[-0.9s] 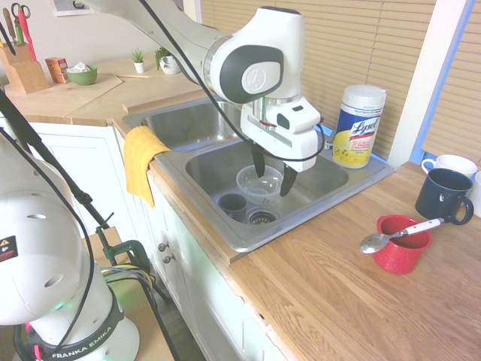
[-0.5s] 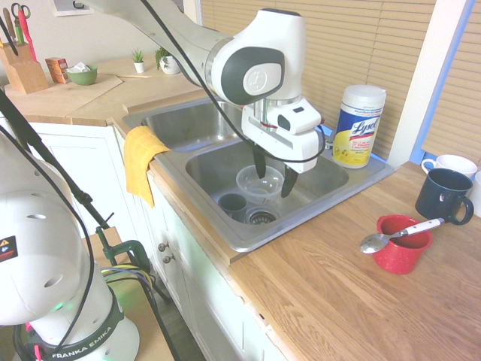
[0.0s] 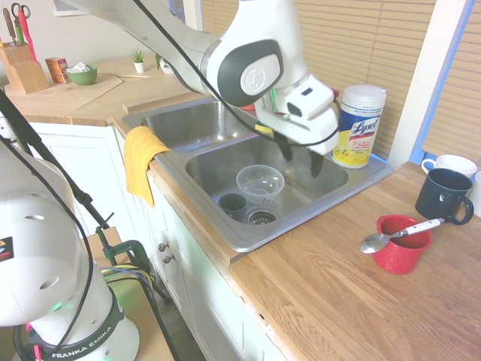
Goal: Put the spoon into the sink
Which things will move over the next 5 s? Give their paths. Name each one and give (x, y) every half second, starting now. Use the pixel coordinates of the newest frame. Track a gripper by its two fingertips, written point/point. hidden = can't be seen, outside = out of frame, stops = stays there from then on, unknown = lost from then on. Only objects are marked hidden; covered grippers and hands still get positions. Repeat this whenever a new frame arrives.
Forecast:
metal spoon with white handle: (401, 235) (401, 235) (401, 235) (401, 235) (401, 235) (401, 235) (401, 236) (396, 229) (372, 181) (335, 140) (269, 145)
gripper: (321, 168)/(296, 153) (378, 157)/(346, 139) (451, 178)/(412, 152) (468, 215)/(429, 184) (455, 231)/(418, 200) (449, 233)/(419, 207) (439, 232)/(422, 218) (433, 224)/(432, 223) (452, 178)/(451, 177) (358, 121)/(357, 121) (284, 123)/(283, 123)

